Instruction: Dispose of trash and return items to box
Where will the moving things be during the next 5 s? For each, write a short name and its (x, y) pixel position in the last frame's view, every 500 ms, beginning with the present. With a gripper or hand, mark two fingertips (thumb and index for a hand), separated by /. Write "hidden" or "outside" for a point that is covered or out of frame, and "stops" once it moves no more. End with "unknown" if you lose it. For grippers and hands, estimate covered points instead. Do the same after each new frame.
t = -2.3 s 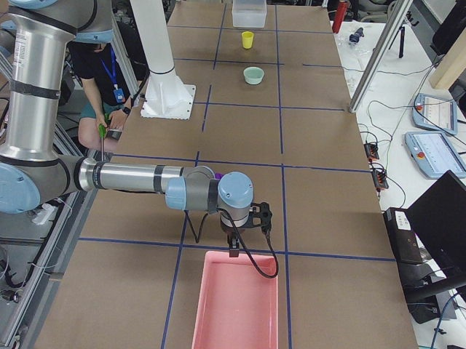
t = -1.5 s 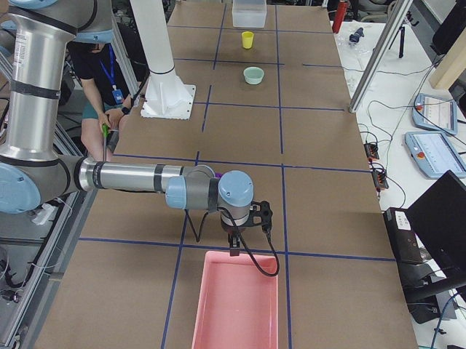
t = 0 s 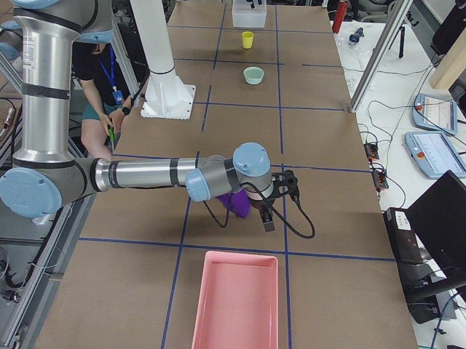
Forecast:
yellow cup: (248, 40) (248, 40) (248, 40) (248, 38) (248, 30) (249, 22) (248, 11) (246, 2) (243, 3) (240, 5) (240, 9)
green-handled reacher stick: (113, 145) (112, 142) (112, 138) (111, 136) stops
right gripper (far arm): (253, 9)/(260, 4) (252, 18)/(257, 15) (251, 27)/(254, 25) (250, 32)/(251, 30) (251, 23)/(252, 21) (251, 15)/(253, 13) outside outside outside outside outside

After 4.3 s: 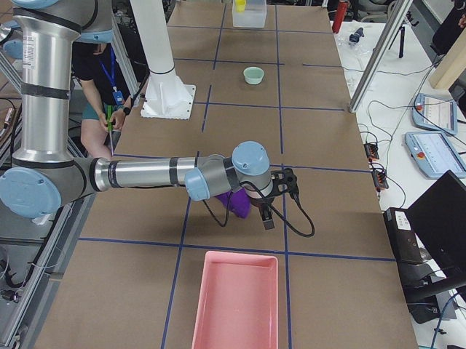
yellow cup: (240, 4) (240, 8) (240, 12) stops
purple cloth: (233, 195) (233, 195) (233, 195) (233, 195) (233, 195) (233, 195) (233, 195) (233, 195) (233, 197) (239, 202) (239, 238)
left gripper (near arm): (269, 229)/(269, 224) (269, 229)/(269, 224) (269, 229)/(269, 224) (271, 226)/(270, 221) (275, 216)/(274, 211) (269, 203)/(268, 198) (248, 188)/(247, 183) (232, 180)/(232, 176) (228, 184)/(230, 182) (241, 192)/(245, 189) (244, 221)/(250, 217)
hand on the left: (108, 124)/(106, 132) (107, 123)/(105, 131) (106, 122)/(105, 129) (106, 120)/(104, 128) (108, 117)/(105, 125) (108, 114)/(105, 122) stops

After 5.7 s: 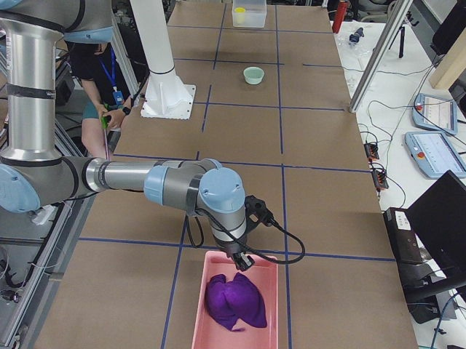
light green bowl: (253, 76) (253, 76) (253, 76) (253, 76) (253, 76) (254, 71) (257, 57) (258, 50) hidden hidden hidden
green-handled reacher stick: (106, 139) (106, 139) (106, 139) (106, 139) (106, 139) (104, 139) (97, 141) (92, 140) (89, 137) (87, 133) (91, 136)
left gripper (near arm): (242, 270)/(251, 265) (251, 249)/(255, 243) (259, 227)/(259, 222) stops
right gripper (far arm): outside outside (265, 21)/(267, 19) (260, 38)/(262, 36) (254, 58)/(256, 56) (251, 65)/(253, 63) (255, 52)/(257, 50) (257, 45)/(259, 43) outside outside outside
hand on the left: (106, 113)/(103, 122) (106, 113)/(104, 122) (106, 113)/(104, 122) (106, 113)/(104, 122) (106, 113)/(104, 122) (106, 114)/(104, 123) (107, 117)/(104, 127) (109, 121)/(106, 130) (112, 124)/(108, 133) (114, 127)/(111, 135) (115, 127)/(112, 135)
hand on the right: (103, 116)/(107, 129) (103, 116)/(108, 129) (104, 117)/(108, 129) (104, 117)/(108, 129) (103, 116)/(108, 129) (103, 116)/(107, 129) (102, 118)/(105, 131) (104, 121)/(105, 133) (108, 123)/(108, 135) (111, 126)/(111, 138) (112, 126)/(112, 138)

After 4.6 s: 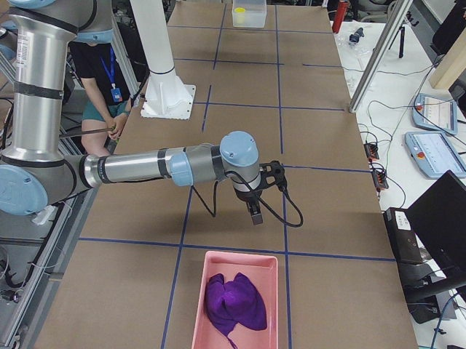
green-handled reacher stick: (86, 132) (92, 137) (99, 141) (107, 143) (112, 143) (111, 142) (110, 140) (108, 138) (107, 137) stops
left gripper (near arm): (258, 224)/(257, 219) (258, 224)/(258, 219) (259, 223)/(258, 218) (259, 223)/(258, 218) (256, 226)/(256, 221) (250, 233)/(249, 228) (247, 238)/(247, 232) (247, 240)/(247, 235) (245, 242)/(245, 237) (244, 245)/(244, 239) (243, 246)/(243, 241)
hand on the left: (115, 127)/(112, 136) (115, 126)/(112, 135) (115, 125)/(112, 134) (114, 124)/(111, 132) (113, 122)/(110, 130) (112, 122)/(109, 130) (111, 120)/(108, 128) (110, 117)/(107, 125) (108, 115)/(105, 122) (106, 113)/(103, 120) (105, 112)/(103, 119)
hand on the right: (112, 127)/(111, 138) (112, 126)/(112, 138) (112, 125)/(112, 137) (111, 125)/(113, 136) (109, 124)/(113, 135) (108, 122)/(112, 133) (106, 121)/(111, 131) (105, 120)/(110, 130) (105, 119)/(109, 129) stops

